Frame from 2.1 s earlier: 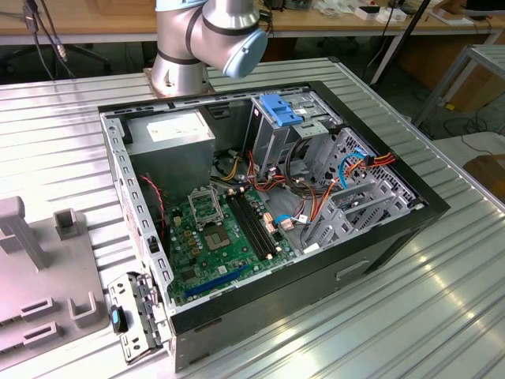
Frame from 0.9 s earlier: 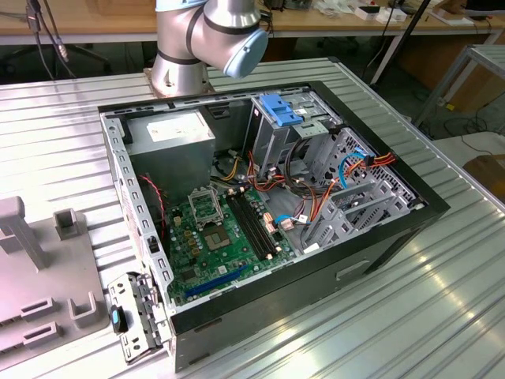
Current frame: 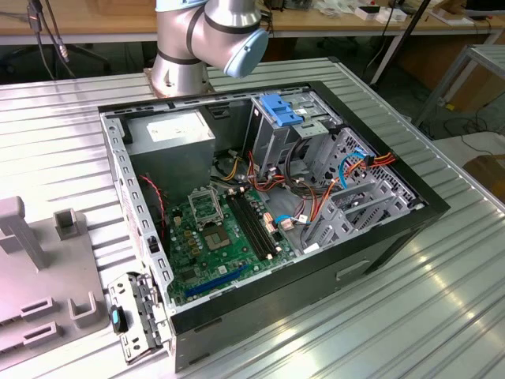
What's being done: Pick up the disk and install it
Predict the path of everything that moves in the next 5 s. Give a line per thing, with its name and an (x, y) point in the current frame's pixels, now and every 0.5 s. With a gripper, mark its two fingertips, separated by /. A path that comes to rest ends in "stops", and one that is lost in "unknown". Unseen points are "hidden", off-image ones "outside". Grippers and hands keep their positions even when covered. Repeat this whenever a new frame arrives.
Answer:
hard disk in blue caddy: hidden hidden hidden (3, 54) (6, 47) (10, 41) (12, 37) (14, 37) (17, 36) (21, 35) (25, 34)

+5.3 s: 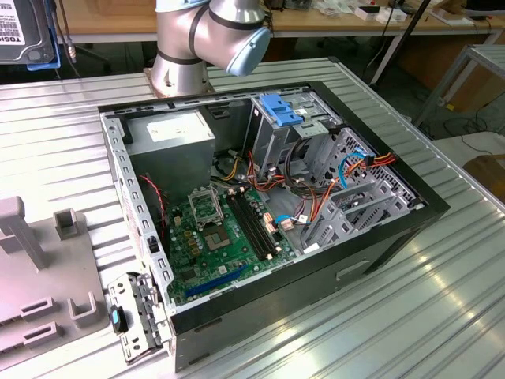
hard disk in blue caddy: (28, 34) (30, 34) (33, 33) (37, 33) (40, 32) (43, 32) (46, 32) (50, 31) (53, 31) (57, 31) (60, 31)

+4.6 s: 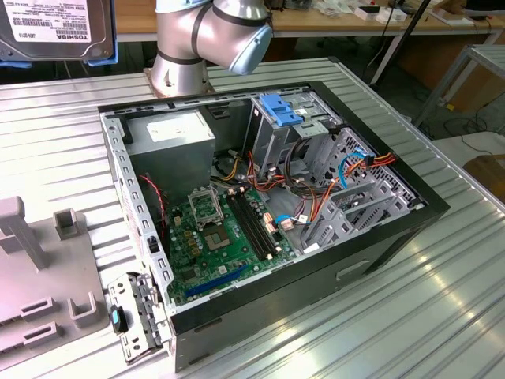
hard disk in blue caddy: (58, 31) (60, 31) (64, 30) (69, 30) (78, 29) (87, 29) (94, 29) (103, 29) (112, 29) (120, 29) (126, 30)

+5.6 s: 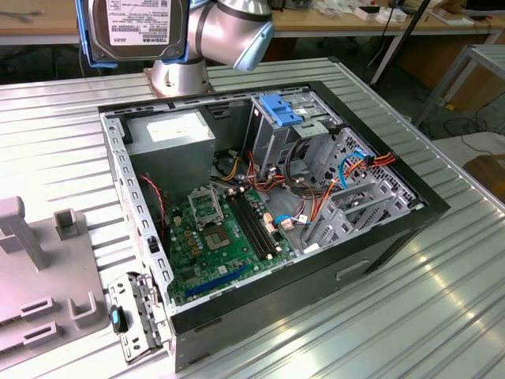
hard disk in blue caddy: (134, 30) (141, 30) (148, 31) (159, 33) (169, 36) (179, 38) (189, 41) (206, 44) (222, 46) (239, 49) (255, 51)
gripper: outside outside outside outside outside outside outside outside outside/(207, 1) outside/(234, 4) (243, 7)/(256, 21)

